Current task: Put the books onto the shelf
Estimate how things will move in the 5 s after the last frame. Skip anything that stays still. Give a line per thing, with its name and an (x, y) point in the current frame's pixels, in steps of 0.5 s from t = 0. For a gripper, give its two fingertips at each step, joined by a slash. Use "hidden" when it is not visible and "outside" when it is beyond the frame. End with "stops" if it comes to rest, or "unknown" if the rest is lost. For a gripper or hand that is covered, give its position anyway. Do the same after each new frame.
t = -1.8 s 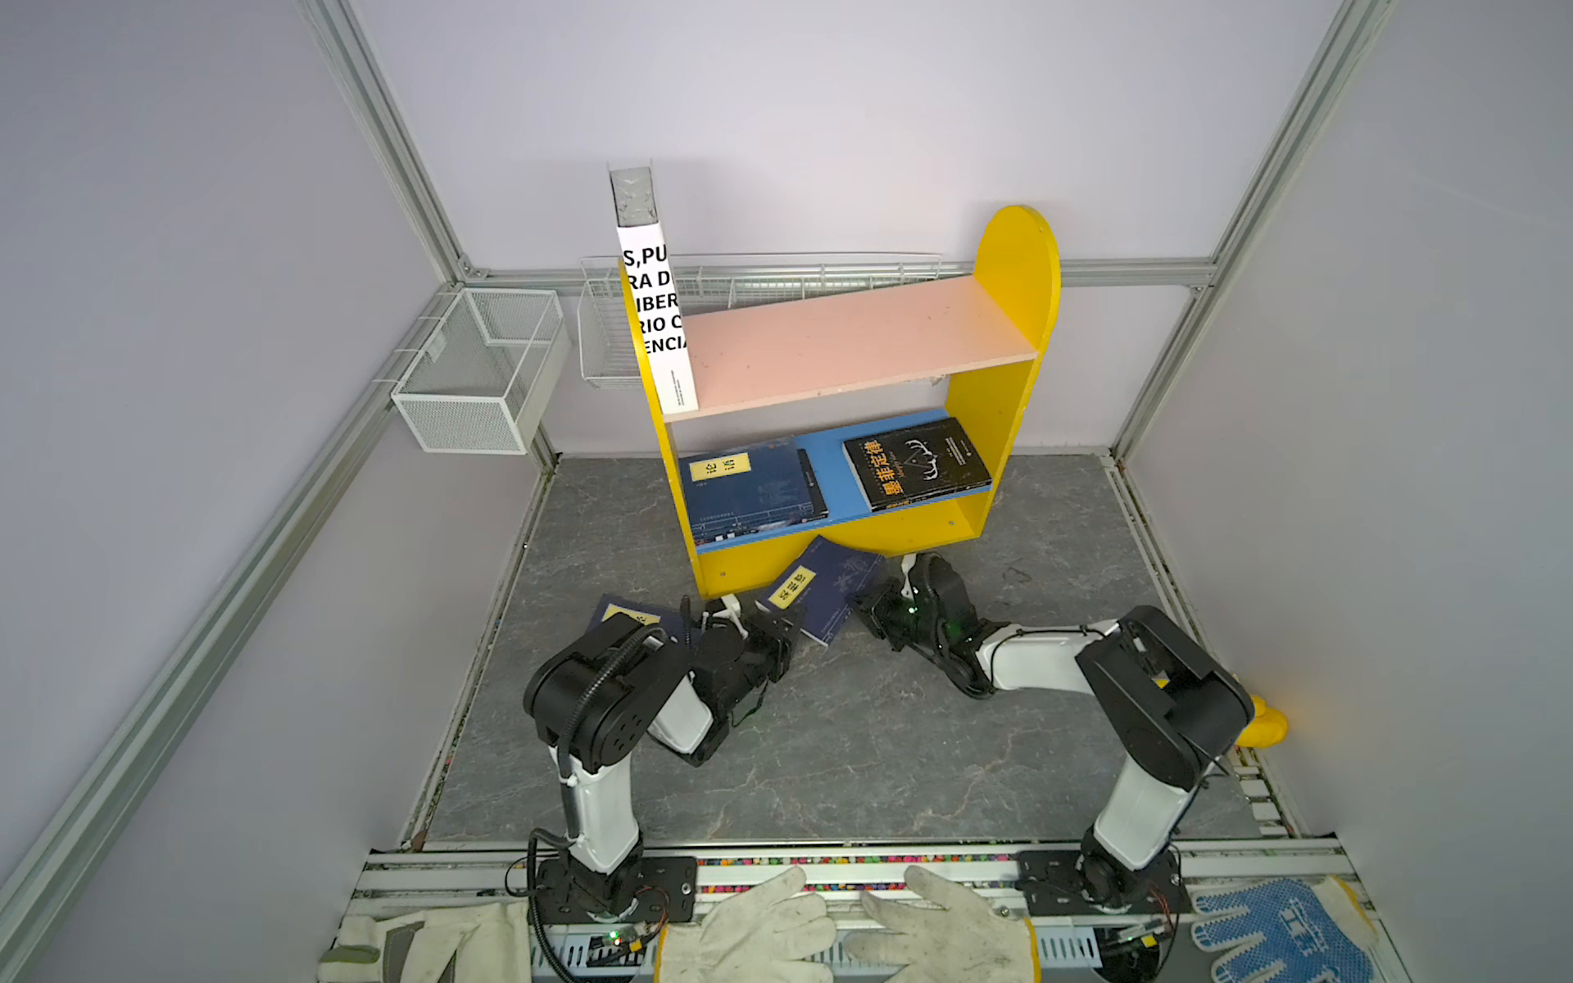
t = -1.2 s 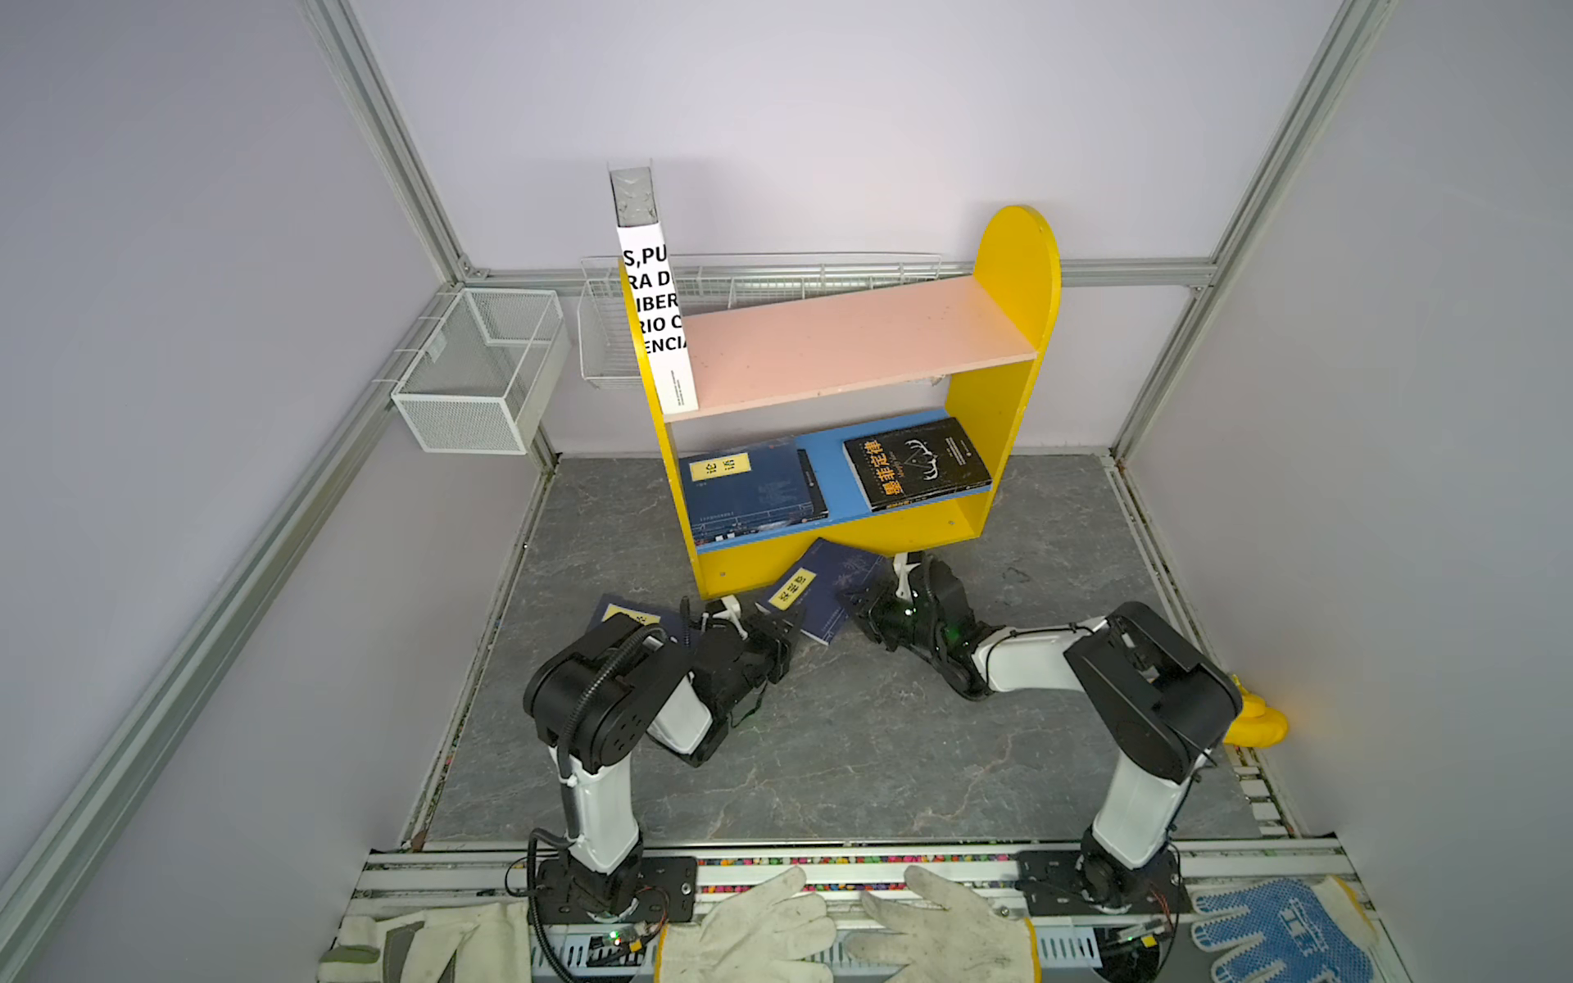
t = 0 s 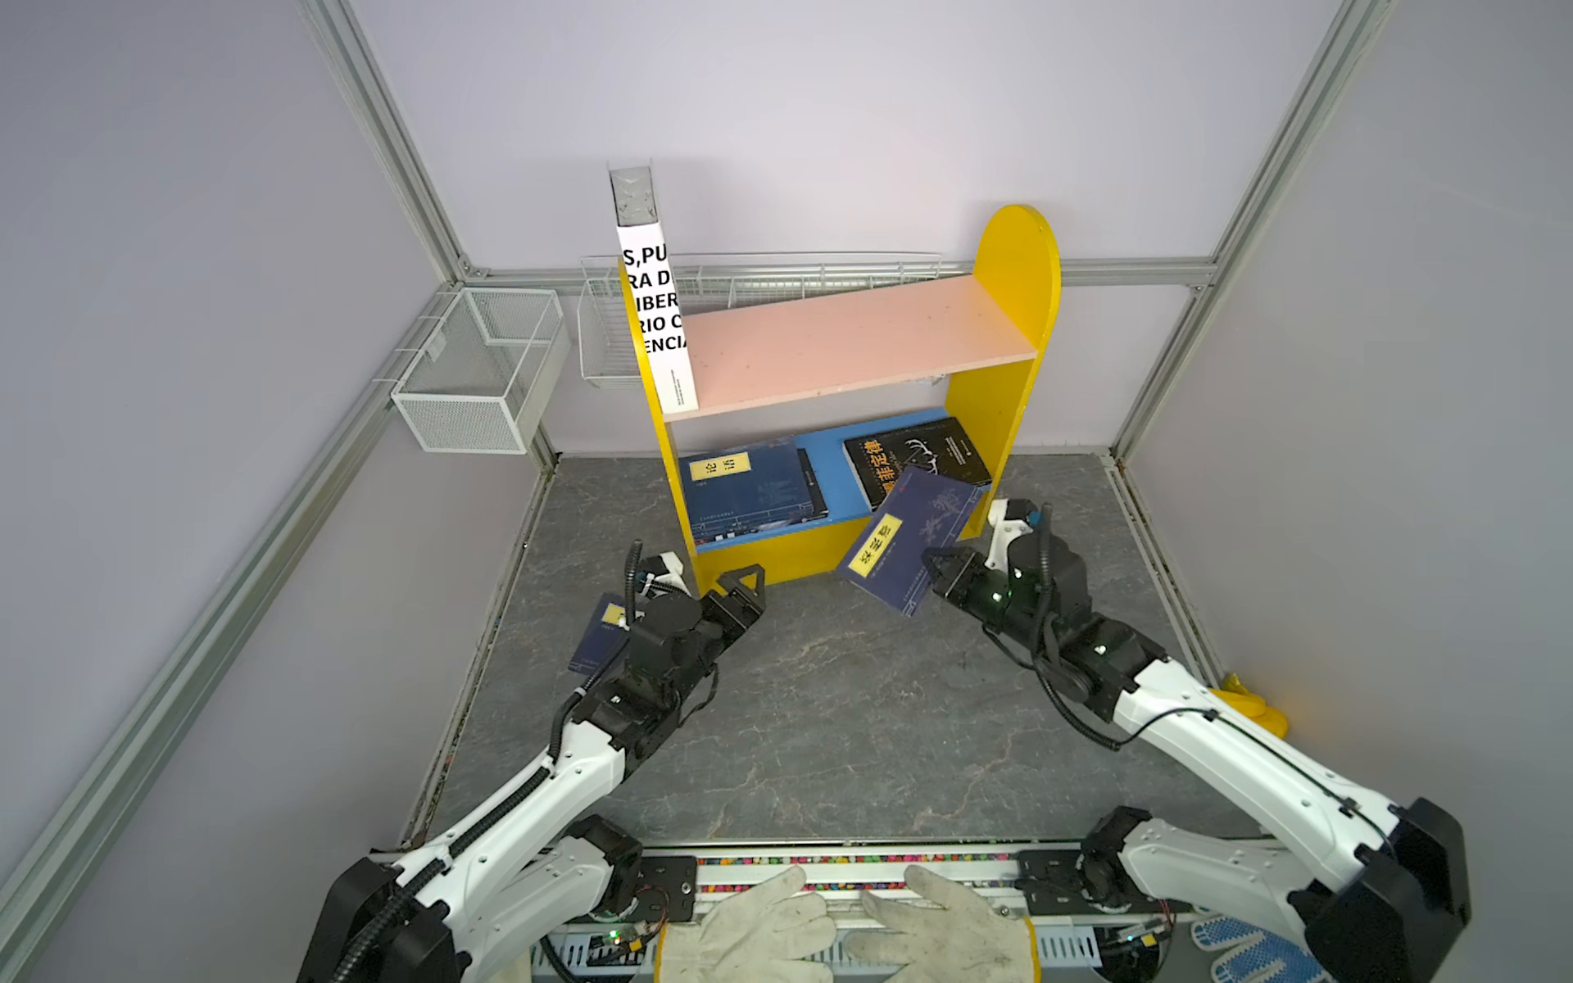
dark blue book with yellow label: (912, 538) (904, 452) (905, 453) (906, 454) (907, 455) (912, 458) (919, 461) (905, 466) stops
robot's left gripper: (728, 602)/(760, 571) (715, 622)/(751, 589) (709, 628)/(744, 595) (704, 635)/(740, 601) (704, 635)/(740, 601) (705, 636)/(740, 602) stops
robot's right gripper: (925, 553)/(929, 556) (915, 469)/(918, 472) (890, 447)/(892, 450) (899, 465)/(901, 469) (910, 469)/(912, 472) (912, 475)/(914, 479) (924, 482)/(925, 486) (945, 483)/(947, 488) (931, 479)/(943, 503) (907, 480)/(918, 500) (899, 489)/(901, 493)

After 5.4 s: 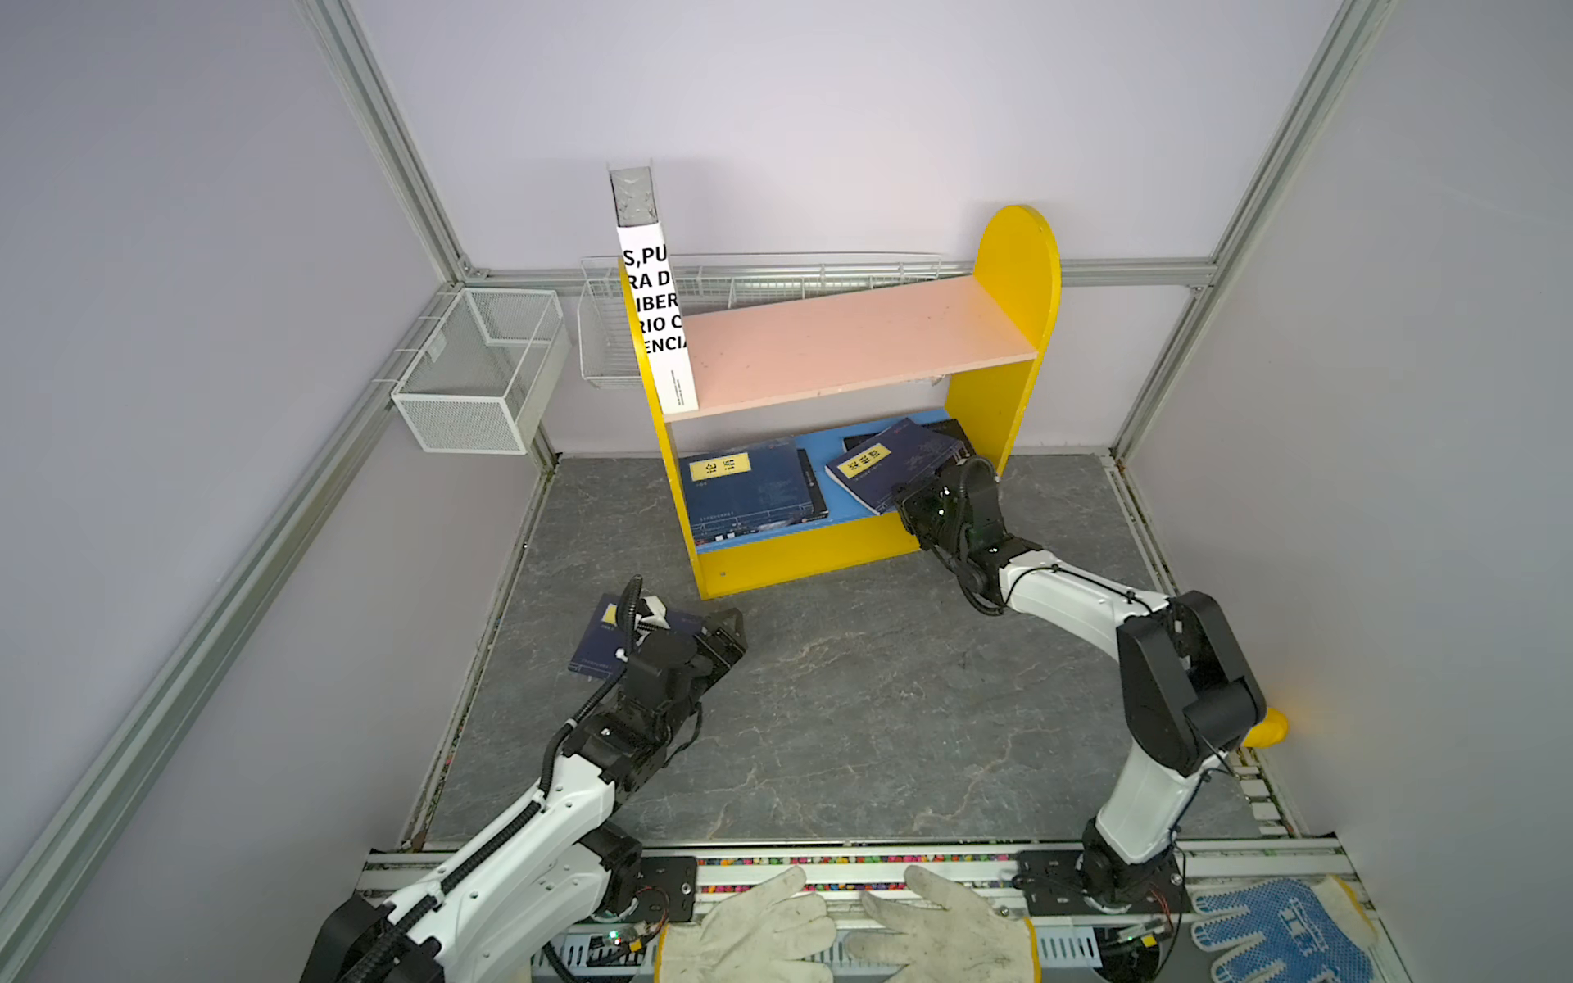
dark blue book with yellow label: (895, 464) (922, 433) (927, 448) stops
robot's left gripper: (702, 648)/(737, 614) (699, 652)/(735, 618) (698, 653)/(733, 618) (696, 653)/(731, 618) (690, 657)/(726, 622) (689, 659)/(724, 624) (689, 659)/(724, 624) (672, 660)/(712, 623) (602, 657)/(637, 610) (565, 639)/(603, 587) (560, 650)/(595, 597)
robot's right gripper: (895, 487)/(897, 491) (913, 457)/(914, 461) (917, 471)/(918, 475) (906, 480)/(908, 486) (909, 480)/(911, 485) (922, 470)/(923, 482) (932, 465)/(936, 491) (969, 448)/(981, 483) (984, 454)/(1001, 477) (945, 485)/(959, 500) (850, 569)/(878, 584)

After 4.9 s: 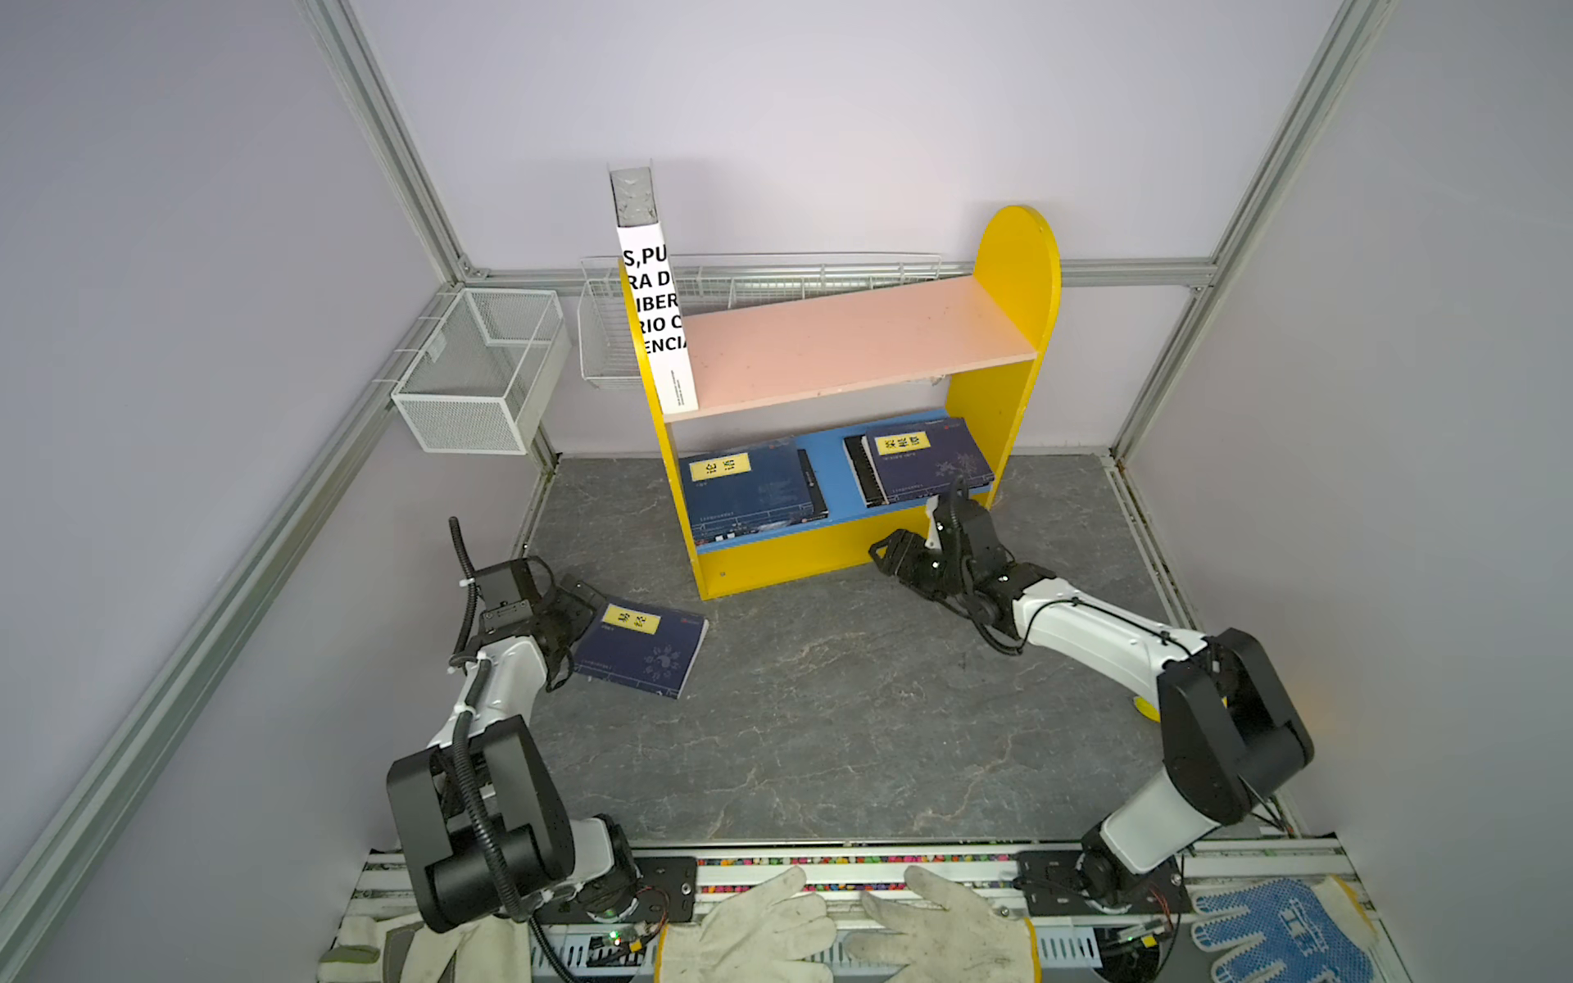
dark blue book with yellow label: (637, 646) (638, 646) (689, 643) (750, 638) (754, 632) (757, 626) (761, 620) (769, 612) (784, 608) (786, 604) (778, 587)
robot's left gripper: (560, 646)/(595, 594) (562, 669)/(594, 615) (602, 654)/(630, 606) (695, 669)/(729, 628) (698, 657)/(729, 619) (684, 660)/(722, 621) (690, 676)/(729, 639) (720, 652)/(744, 620) (740, 631)/(753, 603) (749, 614)/(751, 608) (739, 602)/(741, 599)
robot's right gripper: (872, 548)/(898, 564) (790, 606)/(822, 620) (757, 610)/(798, 623) (783, 634)/(813, 640) (797, 636)/(806, 637) (794, 634)/(797, 635) (802, 623)/(805, 625) (813, 617)/(815, 618) (830, 615)/(832, 617) (835, 609)/(837, 611) (834, 597)/(849, 610)

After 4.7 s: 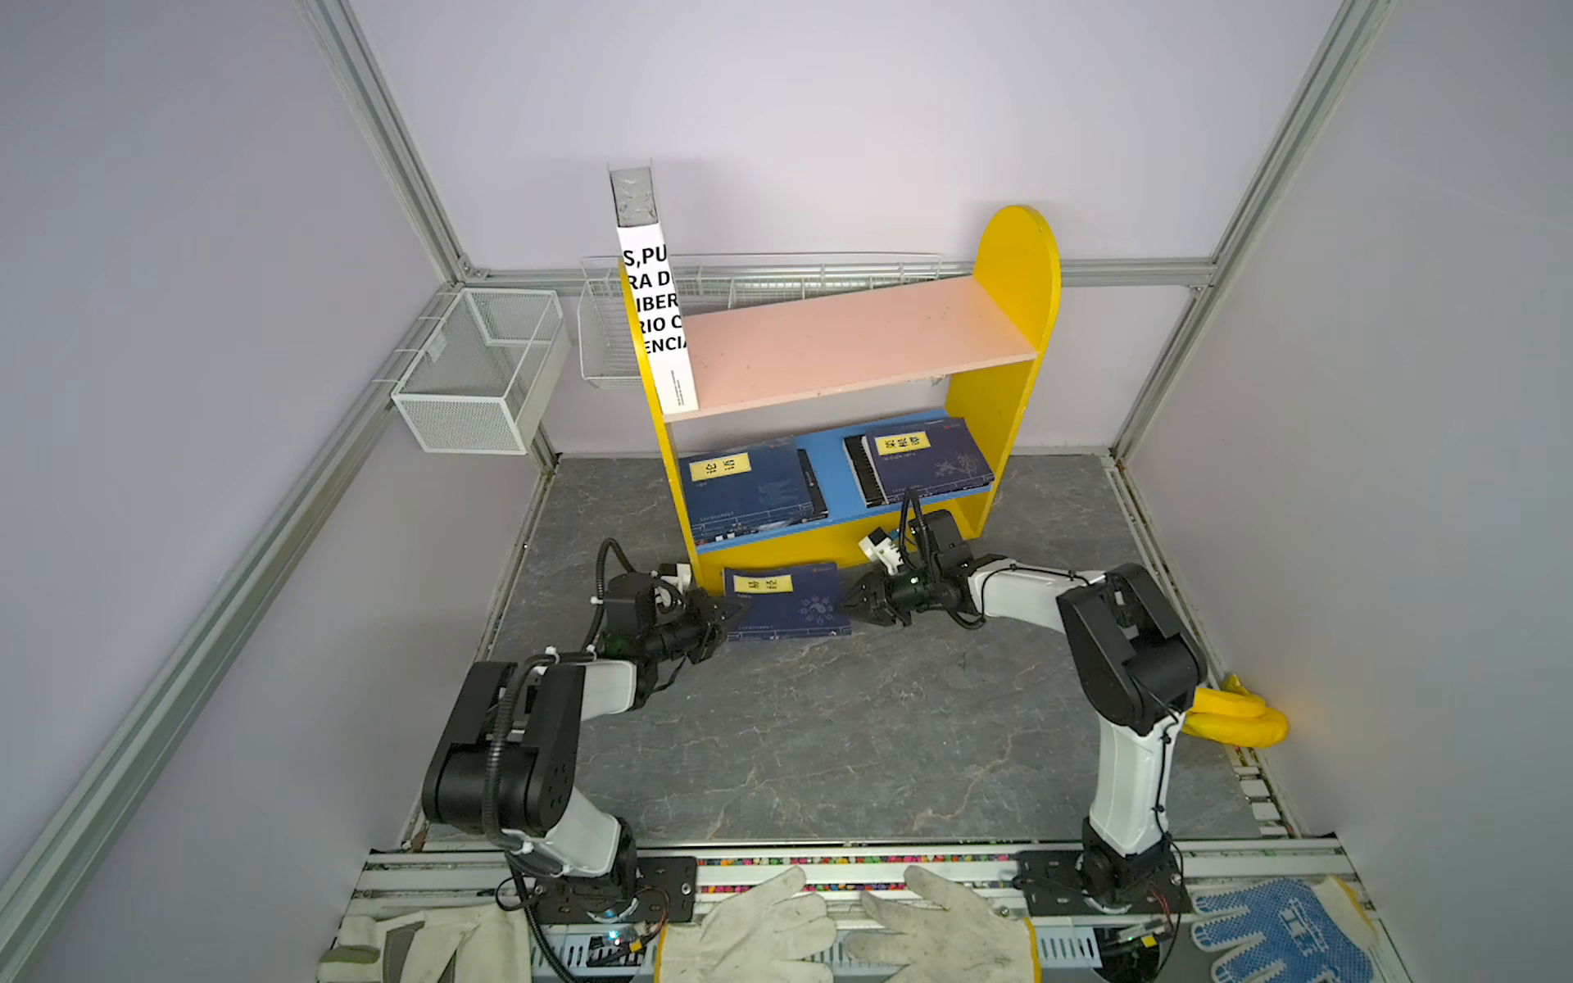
dark blue book with yellow label: (786, 602) (774, 580) (774, 553) (773, 534) (770, 513) (768, 492) (755, 473) stops
robot's left gripper: (749, 611)/(750, 608) (733, 585)/(735, 583) (733, 560)/(735, 557) (734, 552)/(736, 549) (707, 539)/(726, 520) (649, 554)/(684, 530) (653, 573)/(688, 546) (648, 578)/(687, 549) (644, 584)/(684, 551) (658, 550)/(702, 518) (664, 536)/(709, 504)
robot's right gripper: (834, 609)/(839, 613) (834, 583)/(847, 596) (819, 578)/(822, 586) (813, 569)/(812, 573) (808, 540)/(808, 542) (806, 500)/(808, 502) (791, 479)/(793, 480) (781, 481)/(783, 482) stops

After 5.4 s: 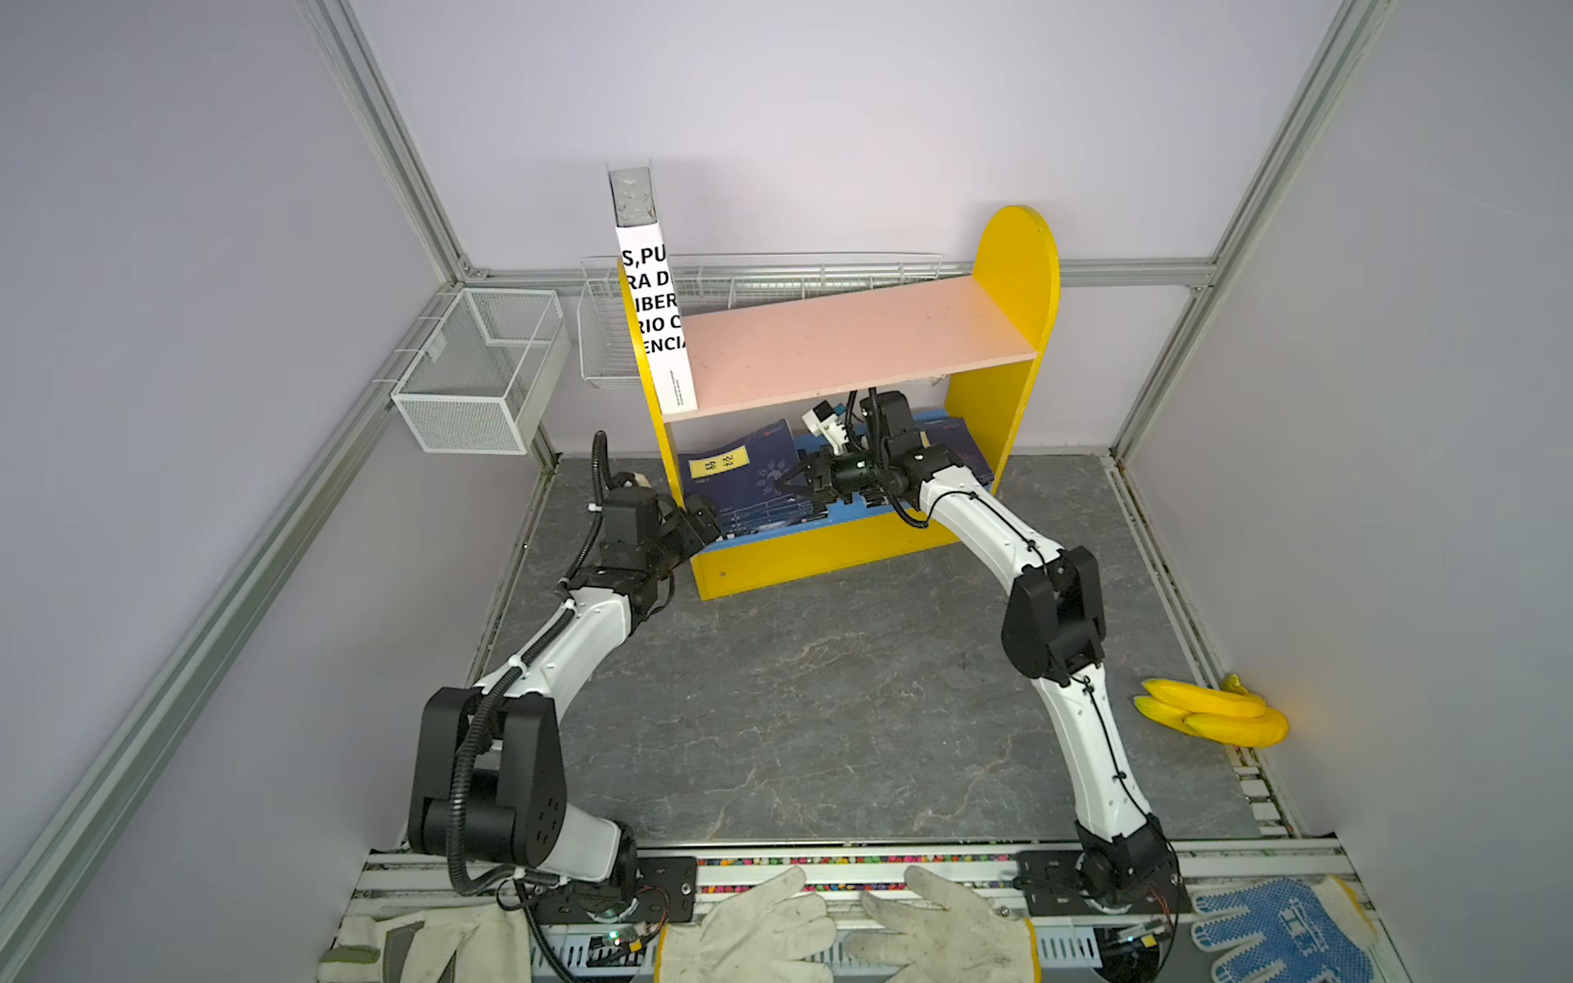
robot's left gripper: (671, 539)/(715, 508) (672, 539)/(712, 510) (671, 539)/(712, 509) (681, 542)/(722, 513) (670, 558)/(722, 542) (581, 605)/(640, 570) (540, 635)/(603, 600) (566, 615)/(626, 589) (576, 591)/(637, 571) stops
robot's right gripper: (777, 486)/(779, 487) (781, 478)/(792, 484) (813, 462)/(824, 467) (811, 479)/(829, 486) (845, 515)/(880, 517) (938, 566)/(990, 567) (1065, 596)/(1131, 615) (1090, 613)/(1157, 634) (1077, 624)/(1138, 640) (1036, 604)/(1091, 610) (1037, 579)/(1092, 585)

